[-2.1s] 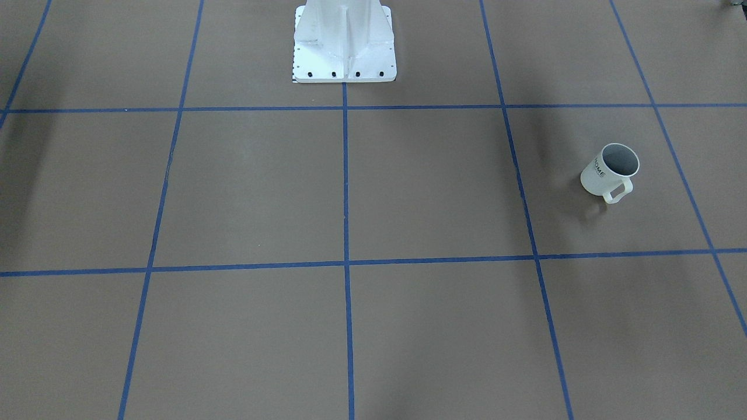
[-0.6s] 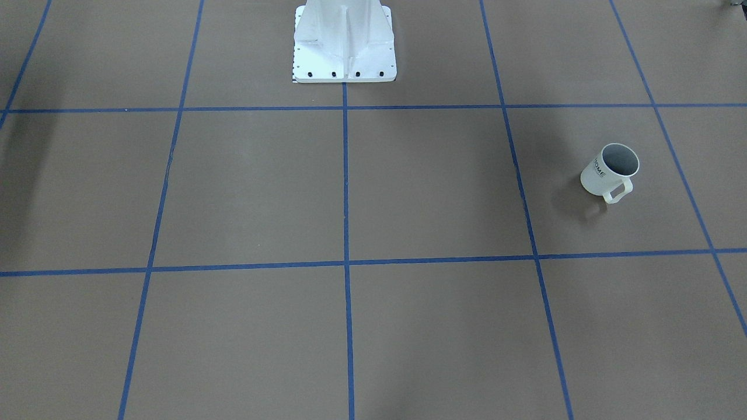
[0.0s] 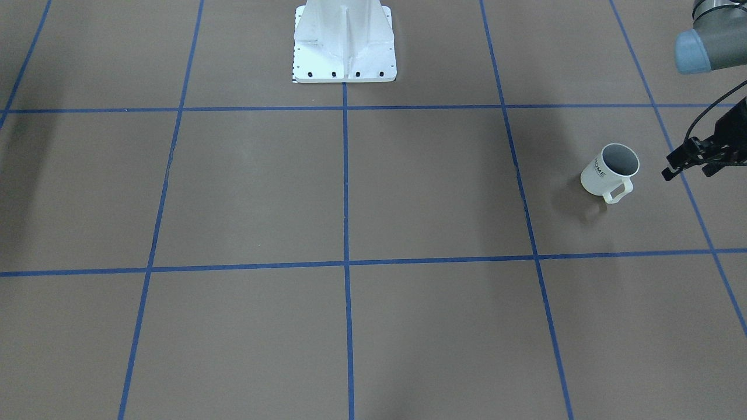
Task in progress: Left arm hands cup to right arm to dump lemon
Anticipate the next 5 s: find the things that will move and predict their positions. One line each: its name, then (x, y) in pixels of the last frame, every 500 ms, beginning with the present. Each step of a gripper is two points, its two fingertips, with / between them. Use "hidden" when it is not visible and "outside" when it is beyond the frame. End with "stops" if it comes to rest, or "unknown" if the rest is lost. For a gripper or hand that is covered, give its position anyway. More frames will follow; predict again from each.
white mug: (609, 173) (609, 173) (609, 173) (609, 173) (593, 164) (569, 164) (525, 188) (478, 189) (443, 196) (409, 202) (355, 197)
yellow-green lemon: hidden hidden hidden hidden hidden hidden (519, 190) (472, 192) (437, 198) (404, 204) (351, 200)
robot's left gripper: (703, 176)/(666, 179) (663, 169)/(628, 172) (650, 165)/(617, 167) (629, 167)/(622, 167) (623, 142)/(621, 142) (601, 146)/(599, 146) (555, 165)/(553, 166) (495, 158)/(493, 160) (464, 169)/(463, 171) (407, 179)/(406, 180) (364, 172)/(363, 174)
robot's right gripper: outside outside outside outside outside outside outside (62, 215)/(1, 245) (168, 170)/(123, 209) (270, 135)/(236, 171) (297, 130)/(265, 164)

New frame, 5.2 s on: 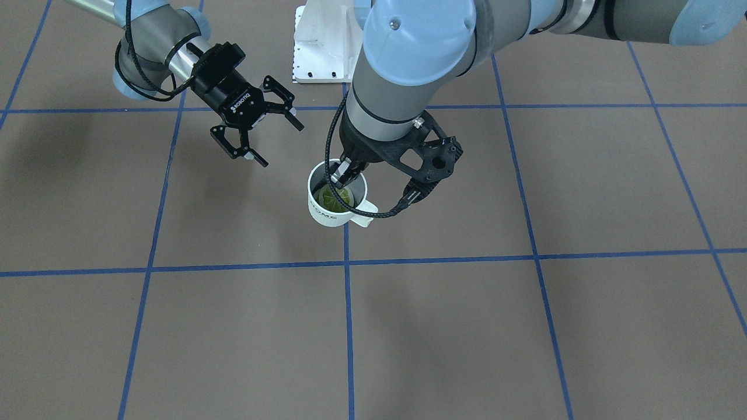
white mug: (337, 196) (324, 184) (311, 172) (299, 161) (292, 156) (289, 153) (287, 151) (285, 149) (280, 153) (273, 159) (209, 179)
yellow-green lemon: (334, 198) (323, 187) (311, 175) (301, 164) (295, 159) (291, 155) (290, 152) (289, 150) (283, 155) (276, 162) (213, 182)
robot's left gripper: (355, 170)/(353, 172) (336, 162)/(335, 163) (321, 150)/(320, 151) (313, 142)/(311, 143) (304, 136)/(303, 137) (302, 133)/(300, 134) (300, 130)/(299, 131) (299, 127)/(297, 128) (308, 119)/(283, 134) (319, 108)/(274, 134) (324, 111)/(279, 138)
robot's right gripper: (301, 131)/(269, 164) (303, 133)/(271, 166) (303, 136)/(270, 168) (302, 138)/(268, 170) (304, 138)/(270, 170) (303, 139)/(270, 171) (304, 140)/(272, 171) (305, 141)/(276, 170) (304, 143)/(274, 171) (301, 147)/(270, 175) (256, 177)/(218, 202)

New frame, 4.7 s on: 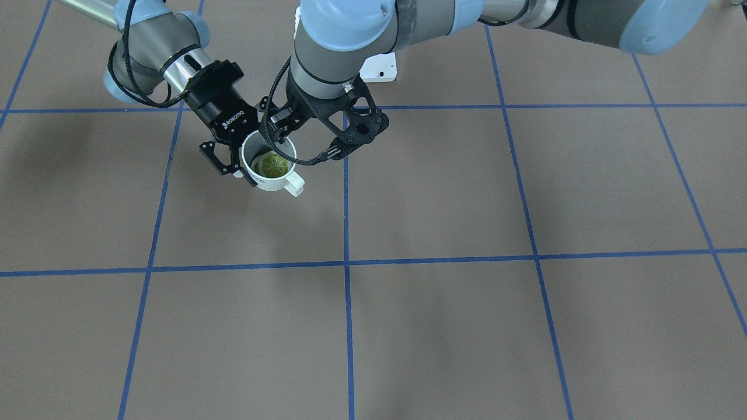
white mug: (270, 162) (152, 195) (41, 226) hidden hidden hidden hidden hidden hidden hidden hidden
yellow-green lemon: (272, 166) (157, 198) (48, 229) hidden hidden hidden hidden hidden hidden hidden hidden
robot's left gripper: (321, 109)/(276, 135) (326, 112)/(281, 139) (325, 106)/(279, 132) (324, 102)/(278, 127) (332, 103)/(286, 129) (340, 108)/(294, 134) (349, 108)/(304, 134) (356, 111)/(311, 138) (358, 111)/(313, 137) (360, 111)/(315, 138) (366, 114)/(320, 141)
robot's right gripper: (291, 157)/(258, 184) (210, 199)/(165, 221) (73, 229)/(12, 240) outside outside outside outside outside outside outside outside

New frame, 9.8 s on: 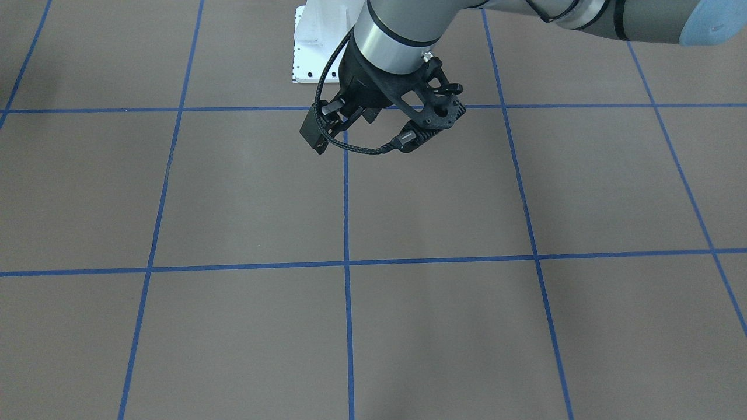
white mug: hidden hidden hidden hidden hidden hidden hidden hidden hidden (7, 295) (79, 257)
robot's left gripper: (366, 116)/(318, 142) (365, 116)/(317, 142) (365, 117)/(318, 143) (366, 119)/(319, 145) (369, 122)/(323, 148) (375, 126)/(329, 152) (378, 129)/(331, 153) (382, 131)/(335, 155) (393, 135)/(345, 158) (400, 137)/(352, 161) (404, 137)/(355, 160)
robot's right gripper: outside outside outside outside outside outside outside outside outside (10, 295)/outside (139, 252)/(81, 260)

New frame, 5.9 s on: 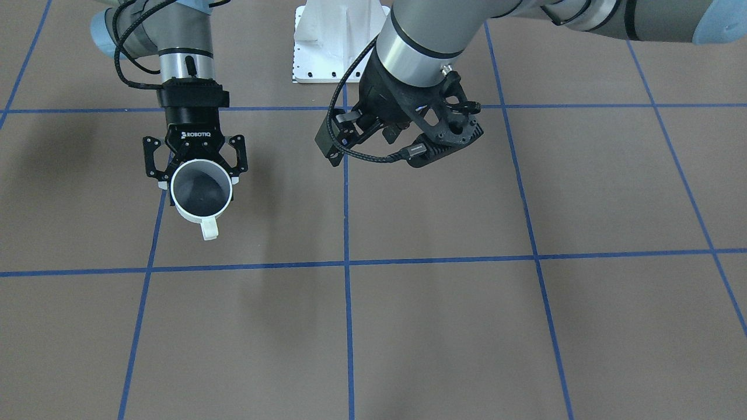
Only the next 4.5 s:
white mug: (202, 194) (233, 183) (250, 177) (265, 171) (278, 165) stops
robot's left gripper: (387, 136)/(335, 155) (366, 134)/(311, 148) (352, 136)/(296, 147) (350, 144)/(295, 154) (342, 145)/(291, 154) (334, 154)/(290, 162) (323, 152)/(288, 157) (313, 148)/(286, 152) (308, 148)/(289, 150) (306, 149)/(291, 151)
robot's right gripper: (228, 201)/(177, 205) (256, 189)/(208, 195) (282, 177)/(238, 184) (294, 172)/(250, 179) stops

